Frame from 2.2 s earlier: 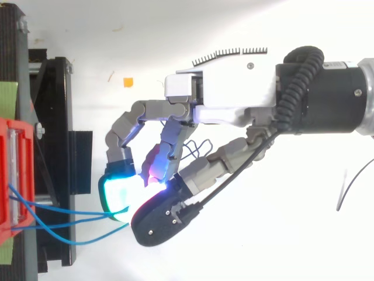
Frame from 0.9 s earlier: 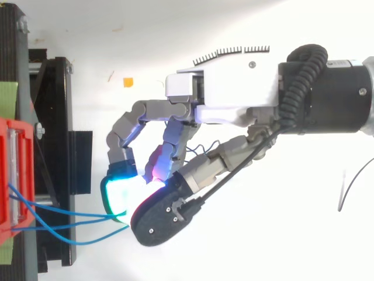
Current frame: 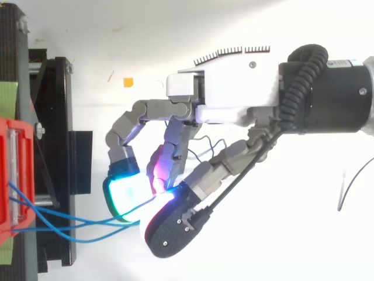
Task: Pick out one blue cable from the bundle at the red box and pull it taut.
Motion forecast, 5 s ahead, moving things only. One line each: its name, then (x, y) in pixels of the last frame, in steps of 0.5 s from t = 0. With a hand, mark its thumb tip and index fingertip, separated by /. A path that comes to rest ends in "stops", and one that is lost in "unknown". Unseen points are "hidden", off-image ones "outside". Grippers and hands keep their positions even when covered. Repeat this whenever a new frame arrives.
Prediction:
blue cable: (130, 212) (134, 210) (136, 214) (129, 214) (125, 215) (123, 219) (122, 223) (122, 227) (126, 218) (130, 211) (130, 211)
blue cable: (118, 231) (119, 232) (118, 238) (116, 237) (114, 237) (105, 250) (92, 271) (89, 271) (93, 262) (97, 252) (95, 256)
blue cable: (122, 225) (123, 231) (123, 232) (121, 229) (119, 229) (114, 234) (107, 243) (75, 248) (88, 232) (90, 225) (89, 226)
five-fingered robot hand: (149, 247)/(130, 218) (157, 253)/(133, 220) (159, 256)/(138, 223) (152, 254)/(125, 224) (139, 241)/(121, 223) (133, 238)/(119, 224) (132, 243)/(118, 228) (134, 248)/(117, 232) (145, 233)/(130, 220) (154, 221)/(140, 211) (153, 221)/(139, 210)

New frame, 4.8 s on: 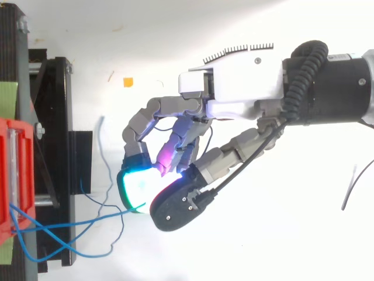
blue cable: (130, 211) (131, 211) (133, 210) (134, 211) (136, 215) (148, 222) (152, 211) stops
five-fingered robot hand: (154, 220)/(139, 210) (153, 222)/(140, 211) (155, 222)/(141, 211) (157, 222)/(142, 212) (170, 224)/(153, 216) (204, 229)/(181, 221) (214, 216)/(191, 209) stops

